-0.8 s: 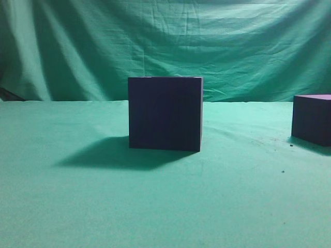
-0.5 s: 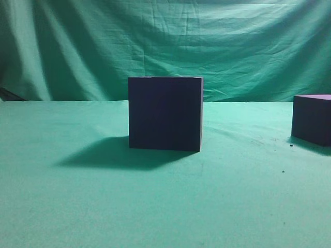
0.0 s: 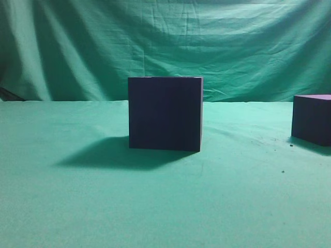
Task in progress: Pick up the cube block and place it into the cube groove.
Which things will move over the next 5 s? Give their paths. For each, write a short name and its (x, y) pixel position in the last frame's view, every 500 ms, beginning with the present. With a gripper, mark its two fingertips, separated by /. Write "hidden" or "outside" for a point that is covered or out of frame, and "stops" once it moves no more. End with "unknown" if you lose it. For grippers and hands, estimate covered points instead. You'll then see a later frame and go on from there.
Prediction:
small purple cube: (322, 119) (322, 119) (322, 119) (322, 119) (322, 119) (319, 112) (313, 94) (307, 77) (285, 31) (202, 3) (177, 23)
robot gripper: outside outside outside outside outside (317, 62)/(330, 60) (303, 63)/(328, 61) (290, 64)/(326, 61) (264, 27)/(305, 26) outside (174, 27)/(179, 24)

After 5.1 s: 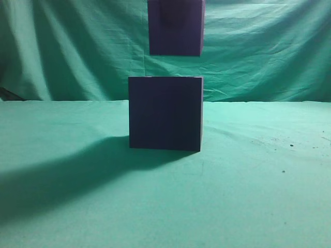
small purple cube: (176, 28) (165, 46) (170, 51) (175, 57) (179, 63) hidden hidden hidden hidden hidden hidden
large purple box with groove: (165, 113) (166, 113) (170, 114) (175, 115) (180, 115) stops
robot gripper: (174, 27)/(179, 24) (161, 46)/(168, 42) (166, 52)/(172, 48) (170, 58)/(177, 53) (175, 64)/(182, 59) outside outside outside outside outside outside

